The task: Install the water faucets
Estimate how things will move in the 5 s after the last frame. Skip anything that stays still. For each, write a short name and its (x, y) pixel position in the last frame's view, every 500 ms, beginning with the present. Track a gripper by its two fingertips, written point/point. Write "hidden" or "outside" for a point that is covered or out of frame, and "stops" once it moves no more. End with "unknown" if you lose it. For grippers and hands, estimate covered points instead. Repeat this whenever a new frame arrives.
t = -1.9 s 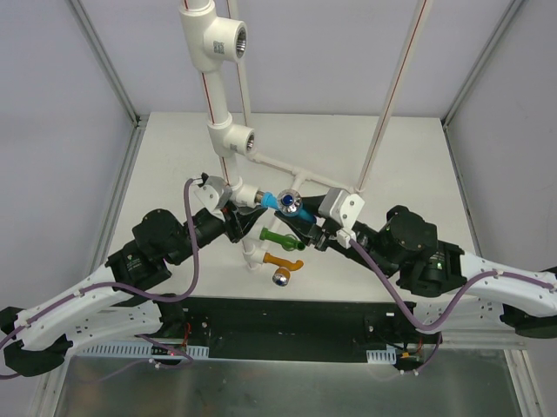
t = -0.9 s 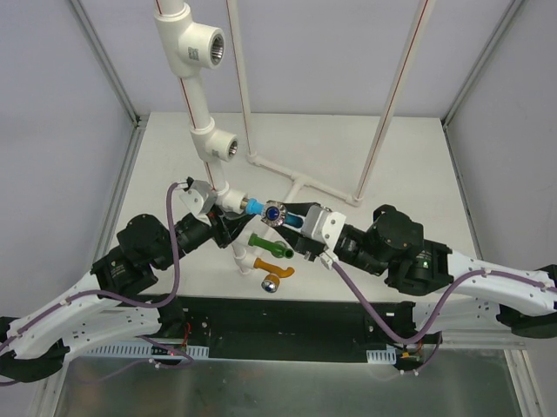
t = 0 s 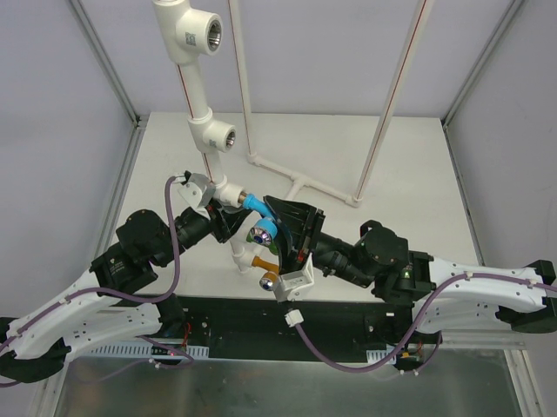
blue faucet: (261, 220) (263, 220) (264, 221) (267, 218) (273, 212) (275, 206) (276, 204) (278, 205) (280, 210) (281, 217) (283, 216)
robot's left gripper: (251, 201)/(257, 208) (251, 202)/(257, 208) (252, 203)/(258, 209) (253, 203)/(259, 210) (254, 203)/(260, 210) (254, 203)/(260, 210) (254, 203)/(260, 210) (255, 202)/(261, 209) (256, 202)/(262, 209) (259, 204)/(264, 211) (263, 207)/(268, 214)
robot's right gripper: (263, 208)/(266, 200) (265, 209)/(267, 201) (267, 209)/(269, 201) (264, 215)/(268, 204) (262, 217)/(268, 205) (261, 217)/(267, 207) (259, 218)/(263, 214) (261, 213)/(263, 215) (265, 210)/(262, 217) (262, 218)/(258, 227) (259, 225)/(257, 233)

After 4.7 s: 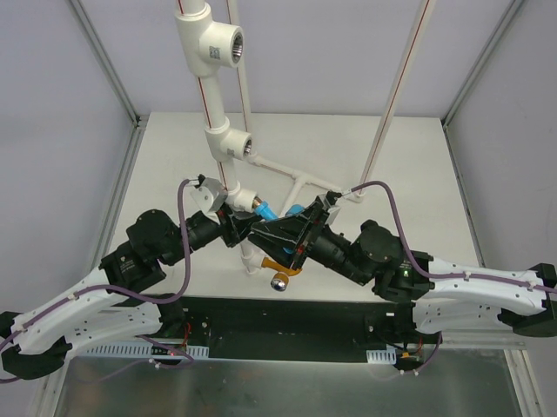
blue faucet: (282, 222) (283, 213) (283, 209) (283, 216) (282, 222) (287, 223) (289, 222) (290, 218) (290, 213) stops
robot's left gripper: (262, 206)/(267, 213) (263, 207)/(269, 214) (262, 207)/(268, 214) (266, 209)/(271, 216) (268, 212)/(273, 220) (271, 216)/(276, 224) (272, 218)/(276, 227) (272, 219)/(276, 228) (270, 219)/(274, 228) (267, 217)/(272, 225) (264, 218)/(268, 226)
robot's right gripper: (257, 225)/(254, 233) (260, 226)/(258, 232) (264, 230)/(269, 227) (275, 227)/(281, 216) (283, 215)/(287, 204) (286, 213)/(288, 203) (285, 218)/(287, 206) (281, 229)/(284, 216) (272, 238)/(275, 229) (264, 231)/(266, 234) (263, 225)/(262, 234)

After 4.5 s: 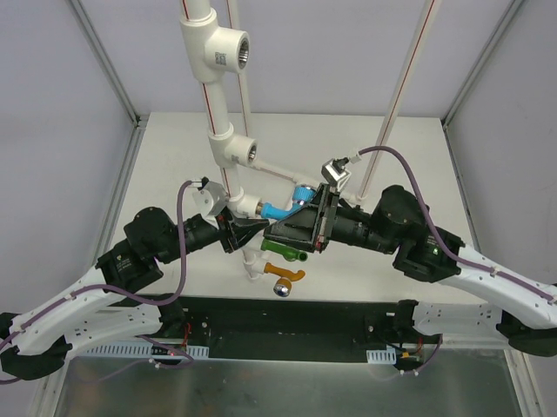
blue faucet: (289, 207) (288, 212) (288, 215) (287, 215) (288, 215) (285, 223) (283, 230) (280, 232) (278, 233) (278, 232) (278, 227)
robot's right gripper: (264, 230)/(265, 233) (263, 224)/(262, 234) (268, 223)/(265, 237) (269, 231)/(269, 236) (270, 235)/(273, 231) (276, 229)/(279, 216) (283, 215)/(282, 206) (283, 209)/(280, 203) (278, 209)/(277, 204) (277, 214)/(276, 206) (273, 223)/(275, 211)

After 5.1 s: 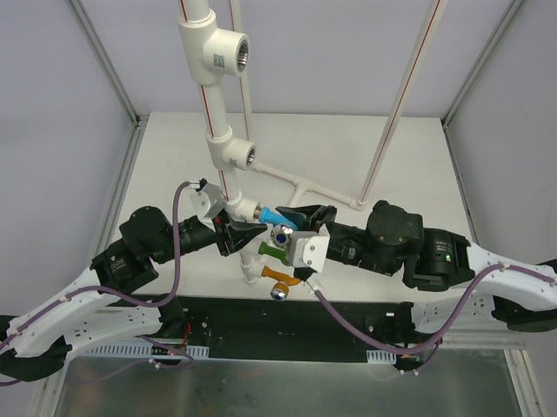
blue faucet: (278, 224) (275, 210) (267, 197) (263, 195) (273, 199) (286, 202) (295, 205) (302, 212) stops
white pipe frame with threaded sockets: (265, 149) (262, 145) (255, 139) (249, 133) (254, 136) (262, 142) (271, 143) (281, 144) stops
robot's left gripper: (266, 222)/(270, 230) (263, 216)/(268, 225) (252, 203)/(258, 210) (247, 187)/(255, 193) (255, 195)/(262, 200) (266, 206)/(272, 212) (279, 210)/(284, 217) stops
robot's right gripper: (272, 226)/(274, 213) (262, 229)/(266, 217) (241, 223)/(246, 217) (231, 200)/(230, 206) (234, 222)/(229, 230) (258, 240)/(259, 242) (298, 224)/(302, 217) (305, 200)/(308, 193) (309, 190)/(310, 184) (305, 192)/(306, 186) (297, 207)/(299, 200)

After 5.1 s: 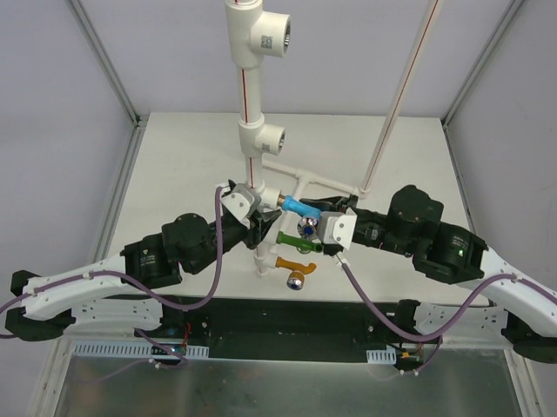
blue faucet: (303, 215) (287, 215) (277, 217) (306, 235) (335, 254) (367, 247) (368, 242) (367, 242) (361, 242) (329, 242) (317, 240)
white pipe frame with threaded sockets: (282, 142) (276, 138) (271, 136) (267, 149) (263, 162) (253, 138) (248, 122) stops
robot's left gripper: (277, 213)/(284, 220) (264, 206)/(273, 214) (260, 202)/(271, 210) (243, 232)/(257, 249) (244, 241)/(259, 260) (219, 196)/(247, 204) (214, 212)/(239, 221) (219, 236)/(241, 244) (224, 236)/(246, 242) (267, 236)/(288, 244) (292, 224)/(315, 236)
robot's right gripper: (295, 214)/(297, 205) (267, 253)/(267, 244) (256, 273)/(254, 268) (296, 253)/(296, 253) (305, 232)/(305, 231) (332, 222)/(340, 222) (361, 215)/(382, 224) (376, 225)/(392, 240) (370, 231)/(375, 236) (327, 227)/(333, 232) (318, 234)/(323, 240)

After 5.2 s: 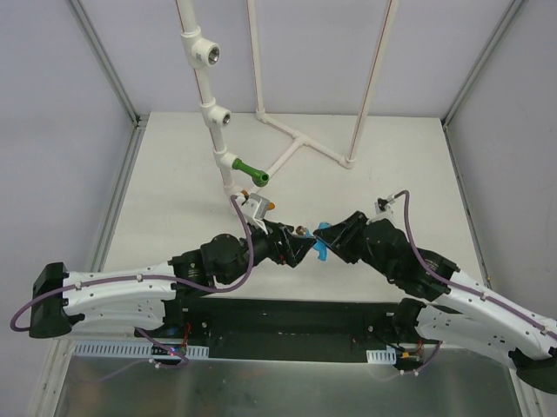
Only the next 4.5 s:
blue faucet: (316, 240) (314, 241) (314, 243) (319, 240) (325, 233) (325, 229) (321, 233) (321, 230) (323, 230) (328, 244)
robot's left gripper: (297, 227)/(315, 238) (311, 225)/(313, 226) (301, 228)/(303, 230) (301, 226)/(301, 228) (304, 221)/(305, 223) (305, 214)/(306, 217) (302, 218)/(302, 221) (299, 214)/(300, 217) (299, 212)/(300, 216) (269, 215)/(273, 233)
robot's right gripper: (317, 233)/(322, 238) (318, 233)/(323, 238) (322, 237)/(324, 240) (318, 238)/(313, 235) (315, 234)/(311, 231) (317, 227)/(312, 223) (326, 231)/(318, 223) (321, 226)/(309, 220) (317, 227)/(311, 223) (321, 241)/(321, 236)

